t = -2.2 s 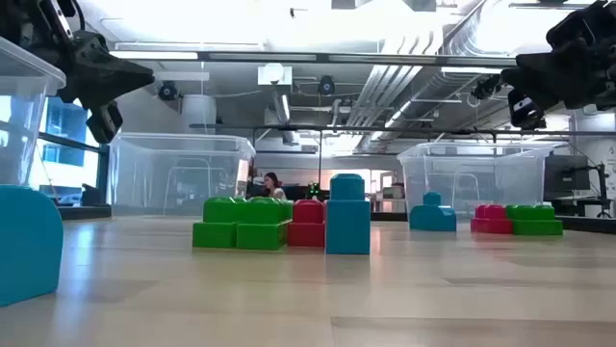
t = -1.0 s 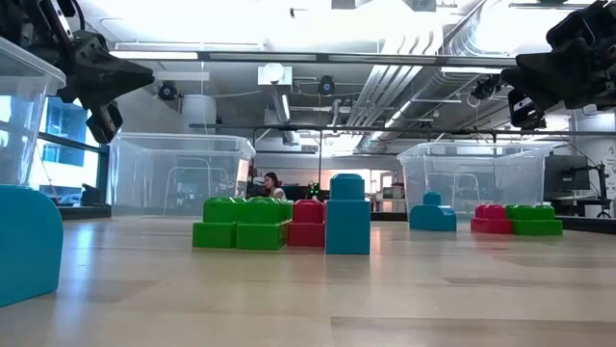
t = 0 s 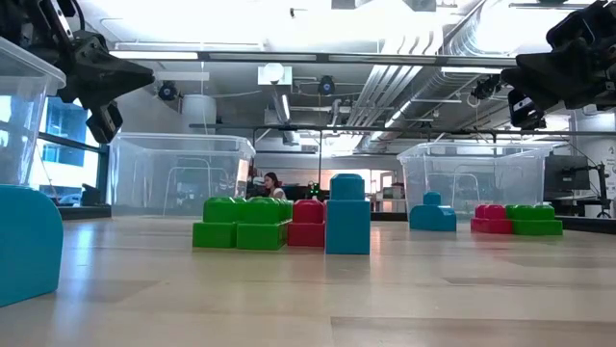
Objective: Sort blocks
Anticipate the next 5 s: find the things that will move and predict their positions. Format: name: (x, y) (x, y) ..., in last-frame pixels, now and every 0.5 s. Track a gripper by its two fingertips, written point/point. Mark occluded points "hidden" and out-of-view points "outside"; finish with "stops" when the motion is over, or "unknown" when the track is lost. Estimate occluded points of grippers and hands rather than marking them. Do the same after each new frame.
small blue block: hidden hidden hidden hidden hidden hidden hidden hidden hidden (469, 28) (428, 56)
robot's left gripper: (150, 70)/(149, 67) (150, 70)/(149, 67) (150, 70)/(149, 67) (150, 70)/(149, 67) (151, 70)/(150, 68) (151, 70)/(150, 67) (152, 71)/(151, 68) (152, 71)/(151, 68) (152, 57)/(151, 54) outside outside
robot's right gripper: (502, 78)/(502, 78) (502, 78)/(502, 78) outside outside outside outside outside outside outside (431, 15)/(430, 15) (422, 62)/(422, 62)

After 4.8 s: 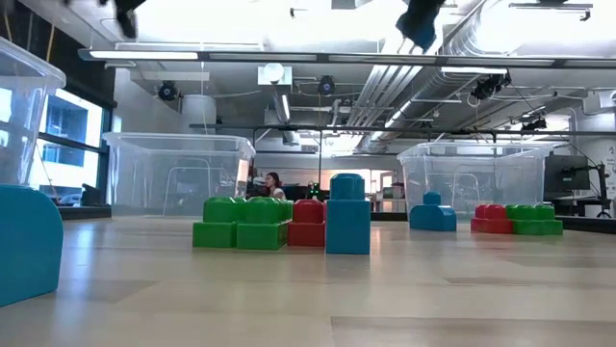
small blue block: (417, 27) (443, 108) (447, 172) (452, 214) stops
rounded blue block: (432, 214) (432, 214) (432, 214) (432, 214) (432, 214) (431, 214) (420, 181) (411, 96) (465, 135) (485, 205) (485, 205)
robot's left gripper: outside outside (262, 12)/outside (252, 43)/(258, 30) (260, 21)/(260, 3) (263, 18)/(264, 1) (263, 18)/(265, 0) outside outside outside outside
robot's right gripper: (416, 33)/(416, 33) (449, 110)/(449, 110) (447, 129)/(453, 125) (423, 109)/(435, 115) (439, 172)/(455, 173) (436, 211)/(451, 209) (435, 223)/(439, 222) (416, 83)/(417, 83) (461, 116)/(473, 114) (402, 77)/(422, 90) (367, 145)/(406, 158)

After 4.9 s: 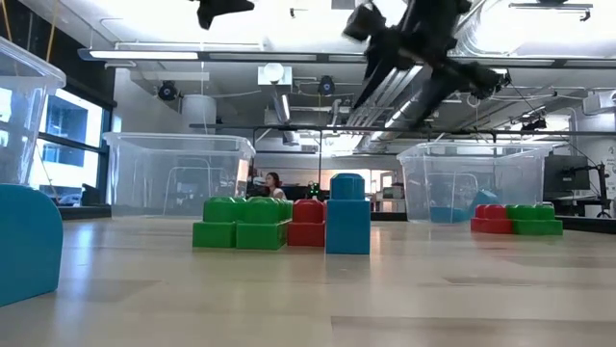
long blue block: (347, 215) (347, 215) (363, 215) (415, 216) (416, 216) (417, 216) (417, 216) (418, 216) (431, 216) (456, 191) (473, 111)
square red block: (307, 224) (307, 224) (323, 224) (377, 224) (379, 224) (362, 223) (346, 223) (339, 223) stops
robot's left gripper: outside outside (251, 1)/outside (251, 1)/outside (251, 1)/outside (251, 2)/outside (251, 2)/outside (251, 2)/outside (251, 2)/outside outside outside
robot's right gripper: (374, 121)/(408, 135) (341, 182)/(385, 193) (373, 209)/(417, 211) (405, 191)/(446, 189) (417, 189)/(456, 185) (413, 190)/(450, 186) (382, 199)/(419, 199) (408, 182)/(445, 179) (414, 219)/(462, 218) (462, 229)/(467, 228) (472, 86)/(476, 87)

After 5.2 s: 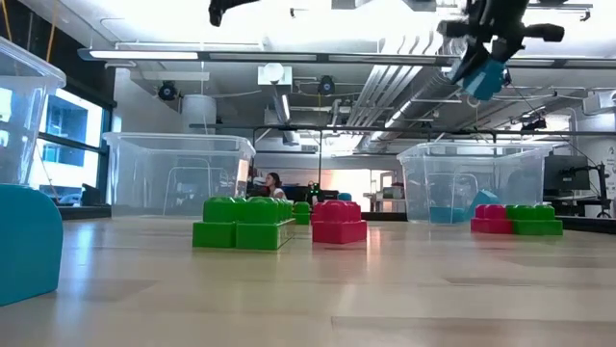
rounded blue block: (485, 205) (480, 207) (474, 210) stops
long blue block: (478, 75) (466, 139) (449, 208) stops
robot's left gripper: outside outside (317, 66)/(326, 53) (342, 160)/(355, 154) (339, 187)/(352, 184) (339, 190)/(353, 188) (342, 190)/(353, 189) (351, 188)/(353, 188) (349, 170)/(349, 170) (342, 175)/(342, 175) (340, 177)/(340, 177)
robot's right gripper: (478, 85)/(482, 85) (462, 108)/(476, 107) (438, 67)/(455, 74) (432, 47)/(448, 58) stops

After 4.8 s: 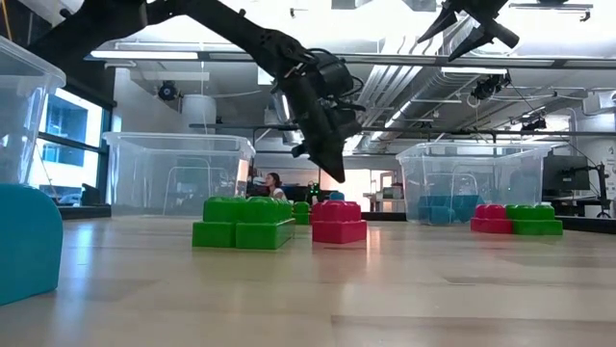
rounded blue block: (337, 210) (339, 210) (325, 210) (312, 210) (298, 210) stops
clear plastic bin: (180, 174) (180, 174) (180, 174) (180, 174) (180, 174) (191, 165) (184, 175) stops
robot's left gripper: (342, 175)/(342, 175) (343, 190)/(343, 190) (341, 199)/(341, 199) (303, 141)/(303, 141) (289, 155)/(294, 152) (297, 167)/(307, 161) (314, 134)/(315, 131) (306, 176)/(301, 179) (307, 184)/(297, 187) (301, 201)/(293, 206) (292, 208)/(288, 210)

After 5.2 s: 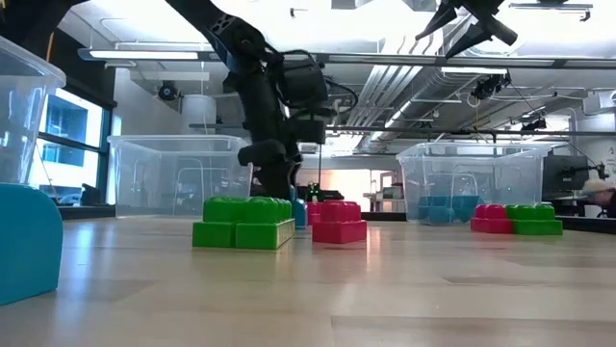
rounded blue block: (293, 210) (364, 96) (412, 96) (429, 115) (471, 190) stops
robot's left gripper: (294, 203)/(291, 204) (366, 83)/(369, 82) (409, 81)/(416, 76) (428, 102)/(440, 97) (400, 87)/(417, 72) outside outside outside outside outside outside
robot's right gripper: (427, 47)/(443, 59) (417, 36)/(431, 49) (405, 14)/(417, 30) (400, 1)/(409, 19) outside/(408, 15) outside/(406, 14) outside outside outside outside outside

